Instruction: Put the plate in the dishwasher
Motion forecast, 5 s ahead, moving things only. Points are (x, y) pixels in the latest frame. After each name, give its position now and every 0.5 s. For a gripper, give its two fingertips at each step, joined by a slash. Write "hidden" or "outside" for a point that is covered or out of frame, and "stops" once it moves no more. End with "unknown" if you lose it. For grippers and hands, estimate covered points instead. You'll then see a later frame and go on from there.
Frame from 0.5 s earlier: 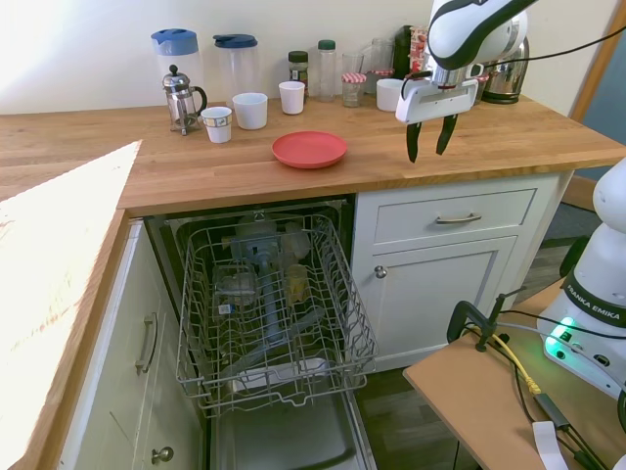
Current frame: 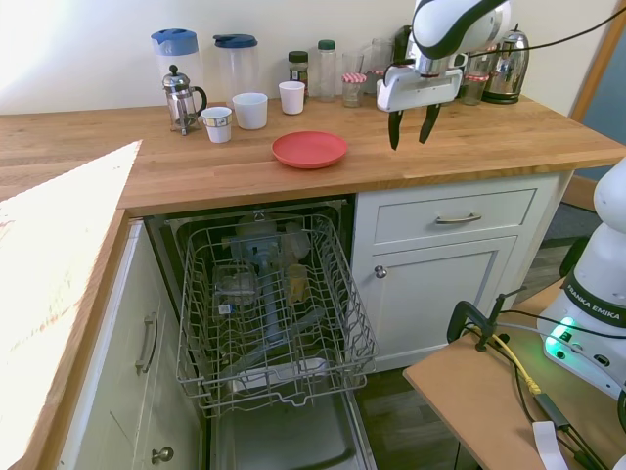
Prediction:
red plate: (309, 149) (309, 149) (308, 149) (308, 150) (303, 151) (300, 151) (300, 127) (278, 144) (255, 197) (243, 274) (242, 312)
gripper: (421, 139)/(395, 144) (370, 141)/(343, 141) (353, 148)/(326, 146) (345, 149)/(323, 147) (341, 150)/(329, 148) (335, 149)/(332, 148) (331, 124)/(331, 124) (291, 84)/(291, 84) (251, 163)/(251, 163) (228, 234)/(228, 234) (223, 263)/(223, 263)

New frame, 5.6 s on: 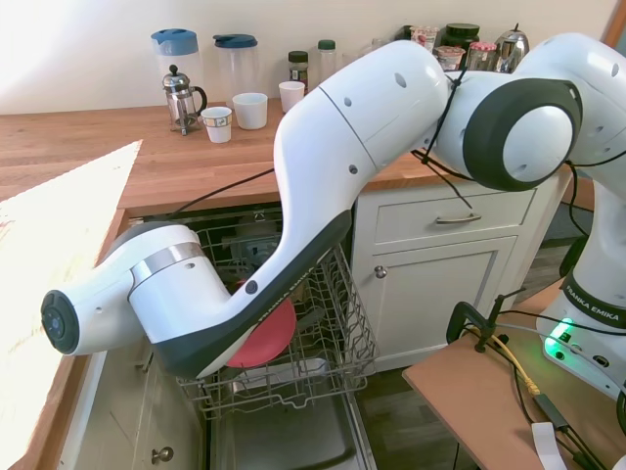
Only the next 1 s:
red plate: (252, 323) (271, 335) (272, 344)
gripper: (235, 279)/(235, 279) (250, 301)/(250, 301) (254, 304)/(258, 317)

